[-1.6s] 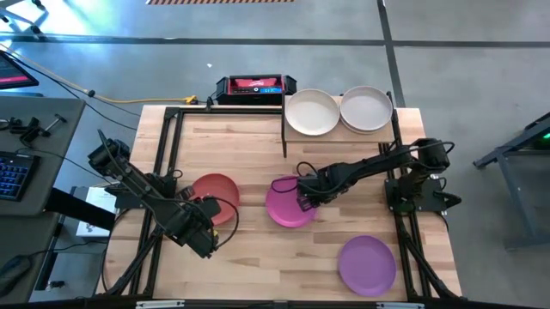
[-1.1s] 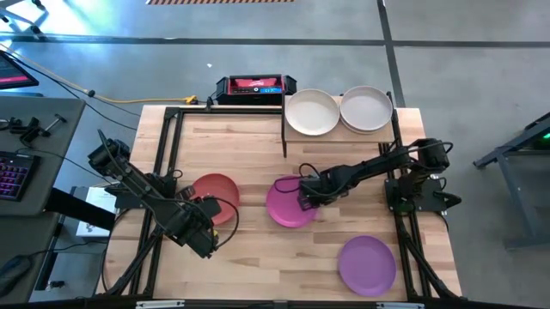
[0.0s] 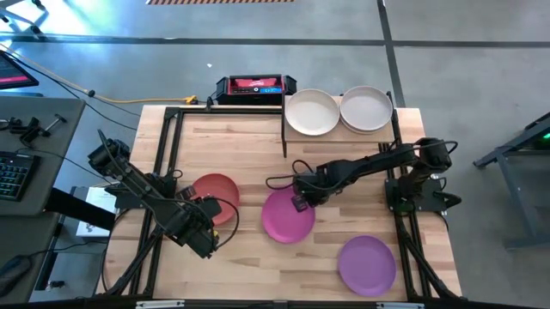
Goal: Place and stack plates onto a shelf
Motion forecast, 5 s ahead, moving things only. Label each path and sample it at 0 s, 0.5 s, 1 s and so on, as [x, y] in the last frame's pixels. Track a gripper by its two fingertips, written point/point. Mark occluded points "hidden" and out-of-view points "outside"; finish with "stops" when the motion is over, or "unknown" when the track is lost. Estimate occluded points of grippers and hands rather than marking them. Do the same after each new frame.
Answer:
pink plate: [288, 215] [286, 203] [286, 184] [293, 144] [307, 112] [315, 98] [314, 104] stops
robot's left gripper: [205, 207]/[209, 215] [207, 208]/[211, 216] [207, 208]/[211, 216] [212, 196]/[216, 204] [217, 170]/[221, 177] [223, 157]/[228, 164] [222, 152]/[227, 158] [222, 151]/[227, 158] [223, 151]/[227, 158] [224, 150]/[228, 157] [233, 149]/[237, 155]
robot's right gripper: [309, 203]/[309, 203] [309, 194]/[309, 194] [305, 168]/[305, 168] [313, 127]/[313, 127] [331, 100]/[331, 100] [337, 89]/[337, 89] [335, 95]/[335, 95] stops

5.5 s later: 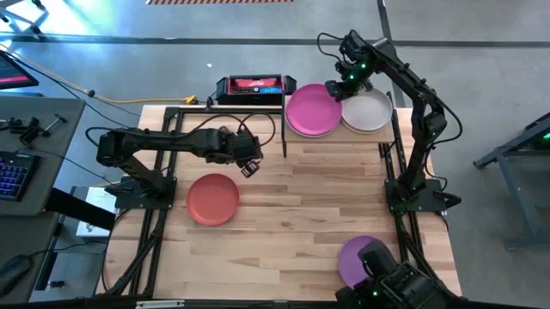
robot's left gripper: [241, 147]/[247, 154] [247, 146]/[252, 152] [246, 146]/[252, 152] [248, 147]/[251, 154] [250, 146]/[250, 154] [250, 146]/[250, 154] [251, 149]/[253, 157] [234, 178]/[236, 185] [218, 201]/[222, 208] [225, 215]/[228, 222] [227, 216]/[230, 223]
robot's right gripper: [336, 101]/[337, 101] [333, 102]/[333, 102] [329, 103]/[334, 102] [331, 102]/[336, 101] [328, 92]/[334, 90] [315, 111]/[321, 108] [303, 142]/[308, 138] [300, 168]/[306, 163] [300, 176]/[306, 171] stops

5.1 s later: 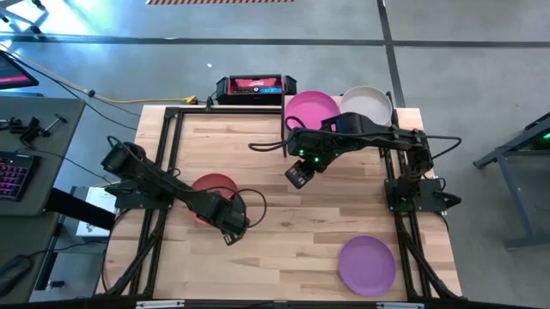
red plate: [213, 199] [213, 199] [213, 200] [220, 194] [228, 185] [239, 169] [250, 149] [272, 124] [293, 109] [311, 110] [311, 109]
robot's left gripper: [228, 216]/[231, 223] [227, 216]/[230, 222] [229, 216]/[230, 221] [226, 214]/[226, 214] [227, 208]/[228, 209] [229, 200]/[229, 200] [245, 175]/[245, 175] [262, 149]/[262, 149] [281, 131]/[281, 132] [291, 130]/[291, 130] [292, 126]/[292, 126]
robot's right gripper: [299, 175]/[305, 170] [299, 175]/[305, 170] [299, 174]/[304, 168] [299, 171]/[304, 165] [305, 157]/[312, 152] [310, 152]/[317, 147] [313, 130]/[320, 126] [308, 102]/[315, 99] [311, 90]/[319, 87] [302, 77]/[310, 73] [302, 77]/[310, 74]

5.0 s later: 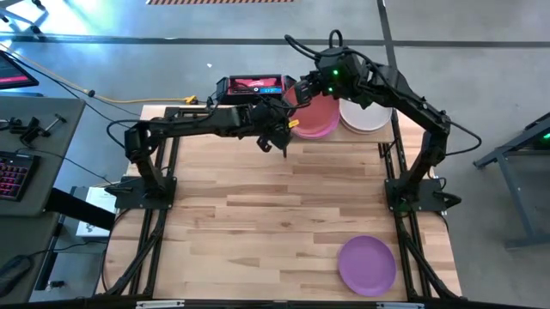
robot's left gripper: [292, 126]/[292, 126] [296, 126]/[296, 126] [298, 125]/[296, 128] [292, 129]/[289, 133] [286, 119]/[284, 125] [251, 115]/[252, 121] [226, 127]/[228, 133] [211, 141]/[212, 148] [206, 155]/[208, 161] [209, 159]/[210, 165] [210, 160]/[211, 166]
robot's right gripper: [302, 77]/[310, 74] [303, 79]/[310, 75] [303, 79]/[310, 75] [302, 80]/[309, 76] [311, 90]/[317, 86] [324, 116]/[330, 111] [313, 147]/[318, 141] [303, 179]/[308, 173] [301, 200]/[307, 193] [302, 221]/[304, 213] [312, 228]/[313, 220]

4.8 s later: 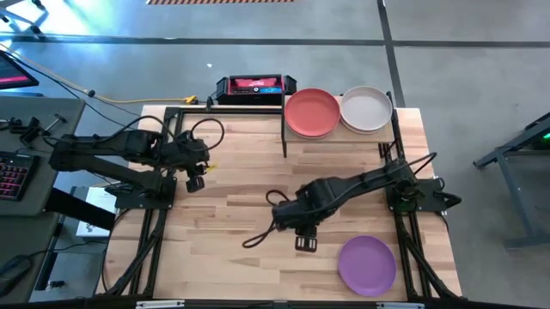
purple plate: [367, 265] [367, 265] [367, 265] [367, 265] [367, 265] [367, 265] [361, 269] [354, 272] [344, 275] [321, 256] [310, 204]
robot's right gripper: [303, 228]/[303, 220] [341, 226]/[341, 217] [363, 232]/[363, 224] [356, 239]/[355, 231] [357, 240]/[356, 233] [357, 240]/[356, 233] [359, 239]/[359, 239] [360, 244]/[360, 244] [354, 247]/[354, 247] [335, 236]/[335, 236] [327, 192]/[327, 192]

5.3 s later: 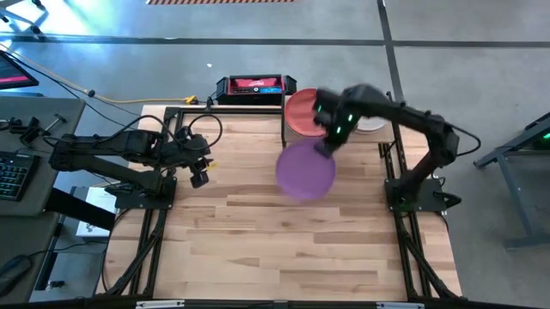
purple plate: [306, 169] [314, 94] [312, 98] [313, 108] [312, 110] [311, 109] [311, 110] stops
robot's left gripper: [211, 153]/[213, 159] [219, 133]/[222, 139] [214, 105]/[218, 110] stops
robot's right gripper: [326, 154]/[326, 154] [340, 94]/[340, 94] [338, 95]/[338, 95] [338, 104]/[338, 104] [337, 106]/[337, 106] [336, 105]/[336, 105] [337, 106]/[337, 106] [336, 109]/[336, 109] [336, 109]/[337, 109] [334, 109]/[337, 109] [333, 105]/[341, 105]

